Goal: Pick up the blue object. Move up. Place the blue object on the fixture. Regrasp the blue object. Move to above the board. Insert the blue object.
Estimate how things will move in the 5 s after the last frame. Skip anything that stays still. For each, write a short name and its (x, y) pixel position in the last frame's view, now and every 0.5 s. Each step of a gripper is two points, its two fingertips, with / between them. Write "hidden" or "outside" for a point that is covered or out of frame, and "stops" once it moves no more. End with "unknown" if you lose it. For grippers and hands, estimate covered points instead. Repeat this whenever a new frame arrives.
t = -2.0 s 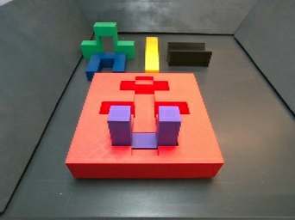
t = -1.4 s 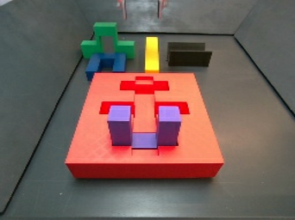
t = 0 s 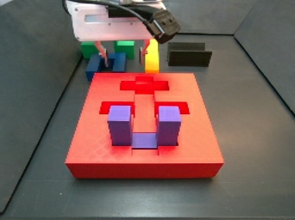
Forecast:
blue U-shaped block: (106, 66) (106, 66) (106, 66) (106, 66) (106, 66) (110, 64) (112, 63) (111, 62) (111, 56) (114, 45) (134, 32)
gripper: (140, 63)/(108, 65) (137, 66)/(106, 66) (134, 68)/(103, 68) (139, 71)/(109, 71) (138, 73)/(109, 73) (130, 73)/(116, 73) (132, 70)/(118, 71) (130, 70)/(117, 70) (130, 62)/(116, 62) (135, 53)/(120, 53) (161, 33)/(145, 34)

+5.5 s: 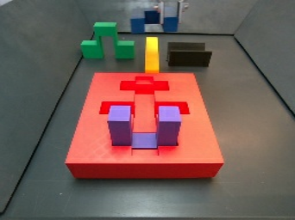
blue U-shaped block: (154, 19) (165, 20) (176, 21) (187, 24) (193, 33) (193, 38) (192, 42) (192, 46) stops
gripper: (178, 21)/(161, 22) (193, 21)/(176, 23) (202, 21)/(187, 21) (208, 18)/(193, 18) (217, 28)/(202, 29) (217, 34)/(203, 35) (214, 39)/(201, 40) (225, 39)/(195, 41) (227, 35)/(196, 37) stops

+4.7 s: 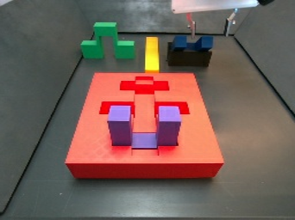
gripper: (226, 34)/(194, 37) (224, 36)/(193, 35) (225, 36)/(195, 31) (227, 37)/(197, 32) (223, 42)/(194, 35) (224, 44)/(195, 39) (224, 43)/(195, 43) (222, 43)/(193, 44) (214, 44)/(201, 44) stops

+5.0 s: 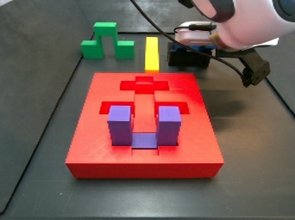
blue U-shaped block: (193, 46) (195, 38) (200, 0) hidden hidden hidden hidden (126, 6) (150, 29) (157, 44) (151, 54)
gripper: (214, 45)/(201, 45) (216, 36)/(202, 36) outside outside outside outside outside outside (192, 10)/(168, 9) (188, 42)/(168, 41) (181, 52)/(161, 52)

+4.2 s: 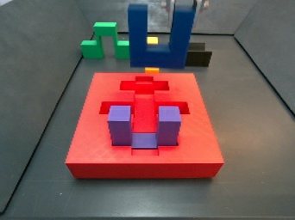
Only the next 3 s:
blue U-shaped block: (160, 38) (155, 48) (149, 58) (146, 64) (145, 65) stops
gripper: (192, 25)/(170, 24) (186, 47)/(165, 47) (178, 54)/(159, 54) (172, 54)/(153, 54) (172, 53)/(153, 54) (171, 54)/(152, 54) (170, 59)/(151, 59)

